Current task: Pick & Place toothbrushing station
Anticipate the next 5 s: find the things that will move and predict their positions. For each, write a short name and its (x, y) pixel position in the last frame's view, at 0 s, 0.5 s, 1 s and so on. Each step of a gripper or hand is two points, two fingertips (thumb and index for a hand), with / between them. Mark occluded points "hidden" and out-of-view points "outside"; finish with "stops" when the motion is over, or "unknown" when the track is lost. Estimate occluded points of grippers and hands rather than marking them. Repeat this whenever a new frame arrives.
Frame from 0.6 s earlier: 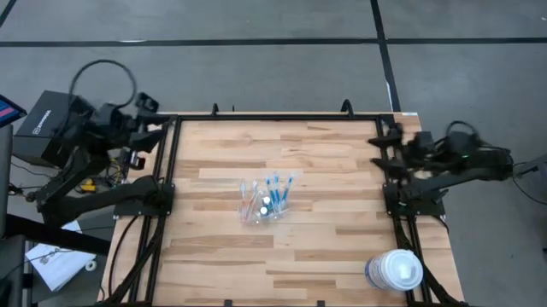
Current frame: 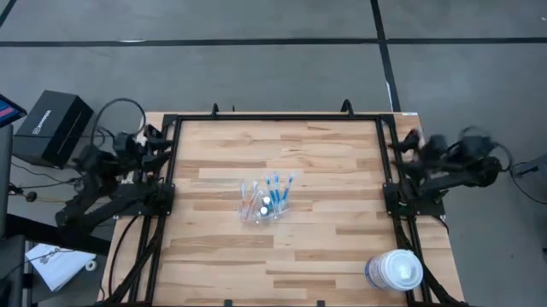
robot's left gripper: (177, 140)/(176, 149) (195, 148)/(194, 157) (209, 163)/(207, 170) (212, 154)/(213, 161) (213, 155)/(214, 161) (210, 162)/(209, 169) (210, 180)/(207, 188) (209, 185)/(205, 193) (210, 186)/(206, 193) (215, 188)/(211, 195) (218, 190)/(215, 197)
robot's right gripper: (390, 159)/(387, 145) (357, 178)/(355, 165) (350, 198)/(345, 184) stops

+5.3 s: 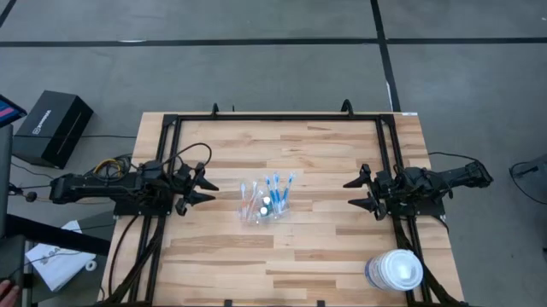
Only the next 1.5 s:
human hand: (8, 281)/(17, 287) (3, 283)/(15, 288) (2, 287)/(13, 288) (1, 293)/(11, 287)

